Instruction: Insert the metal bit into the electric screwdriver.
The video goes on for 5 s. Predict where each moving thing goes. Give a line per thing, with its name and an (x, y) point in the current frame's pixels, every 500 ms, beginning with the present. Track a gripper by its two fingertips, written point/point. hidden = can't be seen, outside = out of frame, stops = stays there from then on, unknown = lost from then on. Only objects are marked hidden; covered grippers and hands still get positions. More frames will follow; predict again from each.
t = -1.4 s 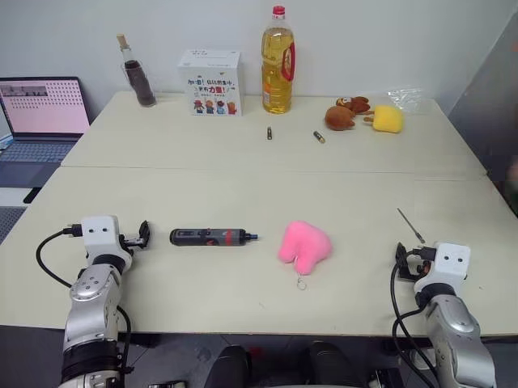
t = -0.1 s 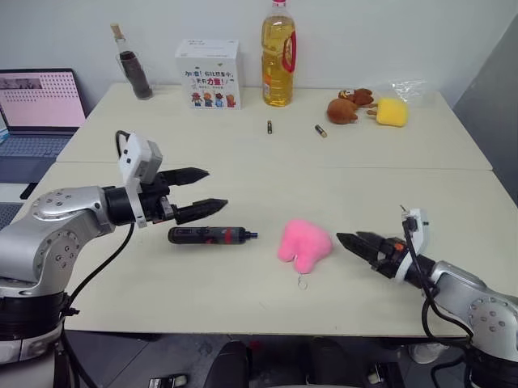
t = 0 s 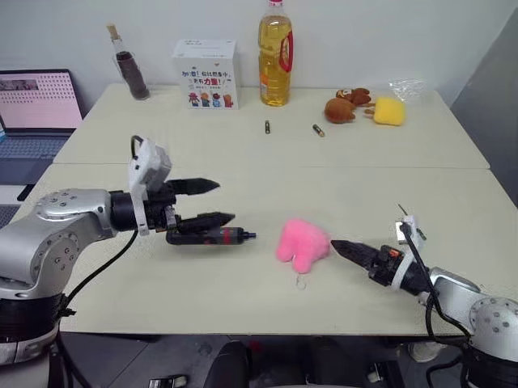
pink plush keychain: (304, 246) (300, 246) (296, 246) (315, 198) (339, 151) (343, 152) (346, 152) (349, 152) stops
black electric screwdriver: (211, 237) (207, 238) (203, 238) (200, 239) (198, 239) (198, 239) (201, 237) (204, 236) (206, 234) (209, 234) (233, 208)
long metal bit: (413, 222) (409, 221) (405, 220) hidden hidden (404, 217) (406, 217) (408, 217) stops
left gripper: (220, 185)/(236, 216) (225, 196)/(239, 228) (230, 207)/(243, 240) (236, 184)/(251, 216) (238, 159)/(257, 188) (232, 160)/(252, 189) (224, 183)/(232, 217) (224, 206)/(222, 241) (231, 214)/(230, 246) (236, 221)/(238, 250) (260, 189)/(264, 213)
right gripper: (330, 242)/(342, 243) (317, 242)/(327, 245) (305, 242)/(313, 246) (320, 195)/(327, 198) (341, 148)/(349, 147) (344, 128)/(366, 122) (326, 187)/(347, 165) (304, 261)/(320, 226) (297, 272)/(314, 234) (290, 276)/(306, 233) (295, 258)/(313, 218)

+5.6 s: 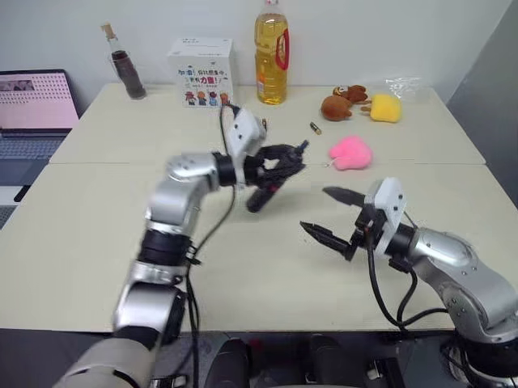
black electric screwdriver: (275, 178) (274, 197) (270, 202) (271, 204) (269, 205) (269, 205) (267, 204) (267, 201) (265, 200) (281, 146) (287, 163)
long metal bit: (410, 219) hidden (407, 217) (410, 219) (408, 221) (401, 222) (337, 150) (292, 122) (277, 114) (299, 78) (312, 83)
left gripper: (297, 149)/(305, 166) (280, 167)/(294, 179) (272, 174)/(288, 186) (270, 176)/(287, 188) (268, 179)/(284, 190) (268, 178)/(285, 189) (266, 176)/(282, 188) (265, 172)/(282, 183) (265, 170)/(281, 180) (277, 112)/(298, 122) (283, 134)/(303, 141)
right gripper: (299, 222)/(322, 189) (308, 205)/(334, 177) (380, 199)/(406, 177) (394, 214)/(412, 200) (397, 217)/(405, 213) (393, 220)/(400, 216) (333, 148)/(338, 144) (289, 120)/(294, 116) (274, 110)/(279, 107) (296, 74)/(303, 71) (308, 79)/(315, 77)

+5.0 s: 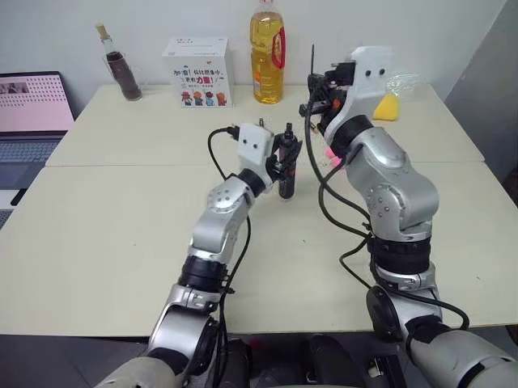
black electric screwdriver: (287, 163) (295, 162) (294, 162) (294, 162) (295, 162) (294, 164) (292, 165) (292, 167) (291, 171) (297, 168) (305, 154)
long metal bit: (312, 83) (306, 78) (309, 82) (306, 88) (303, 93) (303, 95) (302, 97) (301, 98) (297, 102) (302, 105) (313, 105)
left gripper: (283, 134)/(303, 141) (289, 134)/(309, 141) (289, 134)/(308, 141) (290, 135)/(309, 141) (290, 135)/(310, 141) (289, 137)/(308, 143) (288, 139)/(307, 145) (287, 140)/(306, 147) (286, 144)/(305, 151) (292, 141)/(311, 148) (302, 125)/(320, 132)
right gripper: (308, 79)/(315, 77) (303, 74)/(309, 72) (307, 78)/(313, 77) (304, 84)/(310, 82) (301, 89)/(307, 88) (301, 91)/(308, 90) (299, 93)/(306, 92) (299, 94)/(305, 93) (295, 98)/(301, 97) (299, 100)/(305, 98) (312, 97)/(318, 95)

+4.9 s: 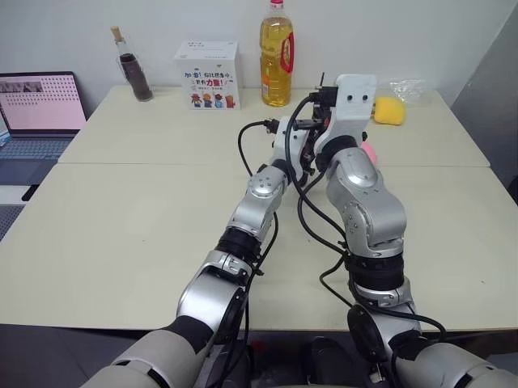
pink plush keychain: (355, 154) (352, 154) (350, 154) hidden hidden hidden hidden (344, 156) stops
black electric screwdriver: (306, 154) (301, 154) (296, 154) (295, 154) (295, 154) (294, 155) (294, 155) (294, 156) (285, 157) (238, 165) (223, 189)
long metal bit: (315, 105) (307, 103) (300, 100) (298, 100) (297, 100) (296, 103) (295, 106) (295, 108) (288, 104) (249, 114) (261, 167)
left gripper: (303, 125)/(321, 132) (297, 126)/(315, 132) (291, 126)/(310, 133) (290, 127)/(309, 133) (289, 127)/(308, 134) (289, 128)/(308, 136) (288, 129)/(307, 137) (289, 130)/(307, 138) (281, 130)/(298, 140) (241, 139)/(254, 154) (236, 172)/(246, 193)
right gripper: (313, 97)/(320, 95) (305, 96)/(312, 94) (297, 94)/(303, 92) (295, 96)/(302, 93) (294, 97)/(300, 95) (292, 109)/(300, 107) (291, 122)/(300, 119) (292, 119)/(314, 114) (313, 83)/(349, 78) (336, 145)/(364, 122) (329, 194)/(349, 165)

